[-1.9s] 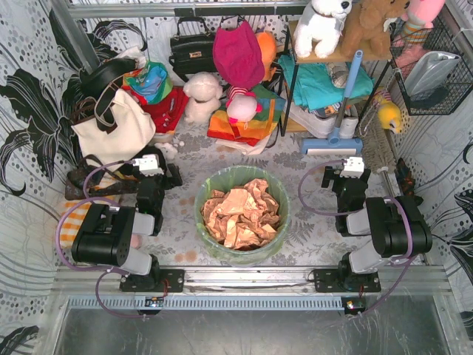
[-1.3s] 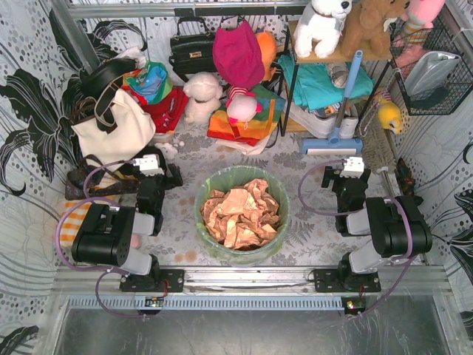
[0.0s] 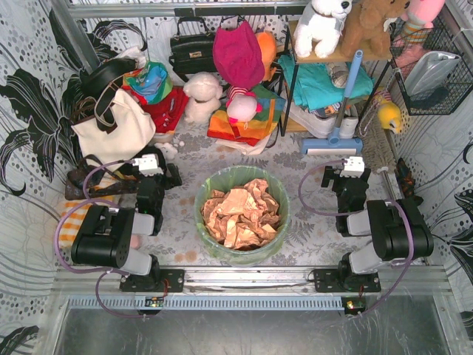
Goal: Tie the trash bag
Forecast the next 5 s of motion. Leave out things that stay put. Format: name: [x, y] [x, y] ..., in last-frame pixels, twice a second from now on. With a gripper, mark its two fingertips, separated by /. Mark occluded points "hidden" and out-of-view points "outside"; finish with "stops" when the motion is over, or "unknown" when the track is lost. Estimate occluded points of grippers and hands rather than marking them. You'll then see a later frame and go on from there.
green trash bag: [242, 215] [242, 215] [242, 215] [242, 215] [242, 215] [242, 215] [244, 215] [245, 215] [246, 214] [244, 193] [238, 185]
blue trash bin: [242, 215] [242, 215] [242, 215] [242, 215] [242, 215] [242, 215] [244, 215] [245, 215] [246, 214] [244, 195] [238, 188]
crumpled brown paper: [240, 214] [240, 214] [240, 214] [240, 214] [240, 214] [240, 214] [242, 214] [242, 214] [245, 213] [243, 193] [238, 182]
robot's left gripper: [150, 167]/[174, 164] [144, 156]/[168, 148] [140, 146]/[164, 133] [144, 159]/[169, 147] [163, 194]/[181, 186] [168, 200]/[184, 194] [195, 205]/[210, 204] [193, 210]/[205, 210] [200, 203]/[202, 203] [201, 170]/[203, 170] [192, 160]/[205, 160]
robot's right gripper: [329, 168]/[354, 170] [330, 148]/[356, 149] [325, 145]/[351, 147] [314, 152]/[336, 152] [290, 167]/[309, 166] [276, 178]/[294, 176] [279, 182]/[294, 180] [280, 192]/[289, 191] [282, 194]/[283, 194] [282, 181]/[283, 181] [272, 164]/[278, 165]

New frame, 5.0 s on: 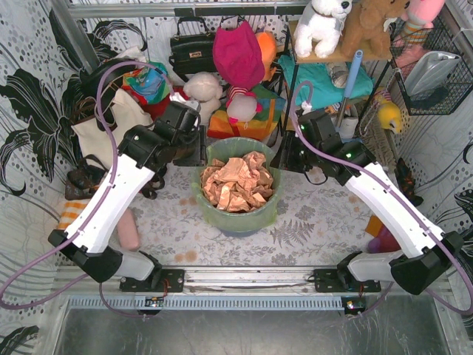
robot's left gripper: [192, 160]/[205, 160] [179, 167]/[193, 167] [189, 183]/[199, 182] [192, 183]/[199, 183] [193, 183]/[199, 183] [190, 183]/[200, 182] [150, 184]/[165, 176] [177, 223]/[191, 215] [192, 223]/[203, 219] [200, 216]/[208, 213] [202, 217]/[208, 215]
robot's right gripper: [271, 163]/[279, 165] [294, 154]/[315, 158] [292, 199]/[307, 203] [275, 212]/[284, 216] [271, 215]/[276, 218] [271, 215]/[271, 215] [274, 214]/[274, 214] stops

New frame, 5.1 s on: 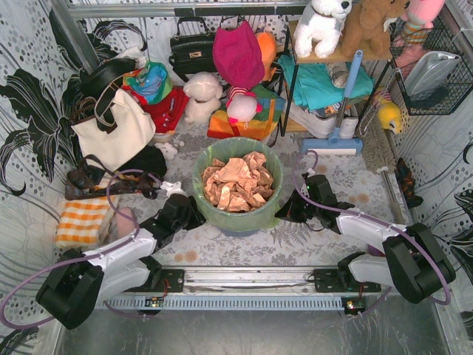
blue trash bin: [238, 188] [238, 188] [238, 188] [238, 188] [238, 188] [238, 188] [239, 188] [241, 188] [241, 189] [240, 195] [232, 197]
crumpled brown paper: [237, 182] [237, 182] [237, 182] [237, 182] [237, 182] [237, 182] [238, 182] [239, 183] [240, 183] [239, 188] [231, 195]
robot's left gripper: [202, 217]/[208, 215] [203, 216]/[203, 216] [193, 210]/[193, 210] [187, 201]/[187, 201] [184, 193]/[184, 193] [184, 205]/[193, 200] [196, 207]/[206, 203] [203, 207]/[203, 207] [199, 195]/[199, 195] [196, 176]/[196, 176] [198, 178]/[198, 178]
robot's right gripper: [275, 215]/[275, 215] [278, 214]/[278, 214] [285, 205]/[285, 205] [283, 197]/[283, 197] [285, 187]/[285, 187] [285, 185]/[285, 185] [285, 186]/[285, 186] [286, 188]/[286, 188] [293, 184]/[293, 184] [295, 166]/[295, 166] [290, 166]/[291, 166]

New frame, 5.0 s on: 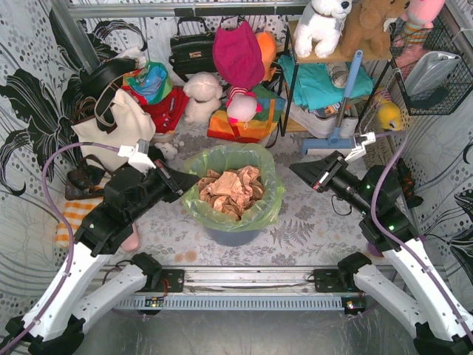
green trash bag: [234, 188] [233, 188] [231, 189] [232, 189] [240, 186] [244, 183] [243, 179] [241, 174] [239, 166] [239, 162] [239, 162]
blue trash bin: [232, 197] [231, 197] [230, 197] [231, 198] [236, 199] [241, 196] [244, 193] [239, 187] [235, 183] stops
crumpled brown paper: [231, 195] [230, 194] [228, 194] [229, 195] [235, 195] [239, 193] [241, 191] [238, 187] [236, 180] stops
robot's left gripper: [198, 177]/[198, 177] [195, 186]/[195, 186] [193, 197]/[193, 197] [193, 202]/[193, 202] [206, 180]/[206, 180] [226, 163]/[226, 163] [235, 156]/[235, 156] [233, 139]/[233, 139] [208, 121]/[208, 121] [200, 126]/[212, 125] [205, 136]/[218, 136]
robot's right gripper: [290, 165]/[291, 166] [279, 191]/[284, 195] [276, 197]/[276, 197] [278, 189]/[278, 189] [275, 166]/[275, 166] [262, 151]/[262, 151] [239, 146]/[239, 146] [252, 128]/[252, 128] [270, 107]/[270, 107] [272, 130]/[286, 132] [276, 142]/[294, 145]

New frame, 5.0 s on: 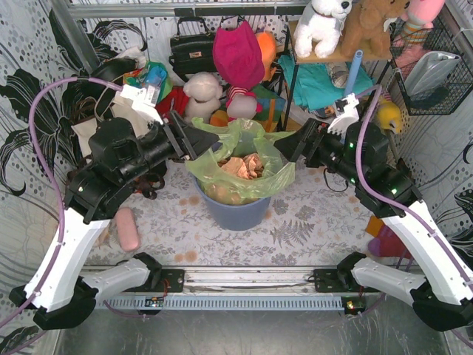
green trash bag: [239, 162] [240, 162] [237, 162] [233, 164] [232, 152] [237, 151] [239, 144] [266, 148] stops
blue trash bin: [234, 181] [234, 181] [234, 181] [234, 181] [235, 183] [239, 183] [237, 178] [267, 173] stops
crumpled brown paper: [236, 177] [236, 177] [236, 177] [236, 178] [237, 179] [241, 178] [239, 177] [268, 169] stops
robot's left gripper: [205, 136]/[218, 136] [210, 139]/[222, 139] [213, 137]/[224, 138] [220, 125]/[231, 127] [191, 101]/[202, 106] [193, 107]/[205, 111] [194, 69]/[205, 75] [204, 126]/[213, 130] [253, 150]/[261, 160] [272, 132]/[280, 142] [279, 127]/[284, 132]
robot's right gripper: [276, 142]/[294, 145] [280, 143]/[301, 145] [255, 146]/[262, 146] [238, 119]/[239, 119] [249, 78]/[250, 76] [247, 104]/[252, 100] [252, 60]/[255, 54] [255, 90]/[261, 87] [275, 89]/[282, 86] [283, 90]/[289, 88] [291, 95]/[298, 93]

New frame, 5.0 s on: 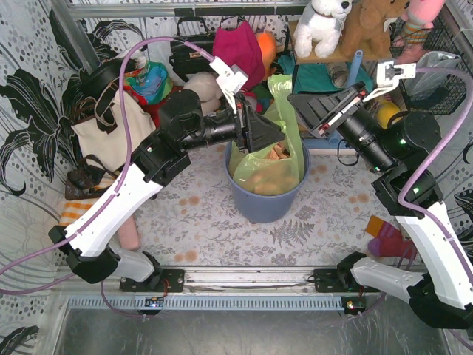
green trash bag: [269, 146] [268, 145] [265, 142] [263, 142] [260, 142] [259, 142] [260, 142] [261, 144] [262, 144] [258, 142] [232, 150]
blue trash bin: [267, 173] [267, 173] [267, 173] [267, 173] [267, 173] [267, 173] [267, 173] [267, 173] [267, 173] [261, 176] [226, 193]
crumpled brown paper: [268, 169] [268, 169] [268, 169] [268, 169] [268, 169] [268, 169] [268, 169] [268, 169] [267, 169] [260, 171] [227, 185]
robot's left gripper: [279, 127]/[284, 133] [275, 131]/[275, 131] [227, 136]/[227, 136] [196, 137]/[196, 137] [184, 116]/[184, 116] [186, 115]/[209, 116] [190, 127]/[212, 125] [229, 116]/[234, 124] [236, 111]/[239, 119] [228, 73]/[230, 82] [206, 75]/[214, 83]
robot's right gripper: [291, 95]/[298, 93] [277, 97]/[287, 96] [274, 91]/[274, 91] [281, 91]/[281, 91] [286, 96]/[286, 96] [288, 96]/[288, 96] [290, 98]/[290, 98] [278, 106]/[281, 104] [259, 94]/[266, 91] [263, 81]/[263, 81] [262, 76]/[262, 76]

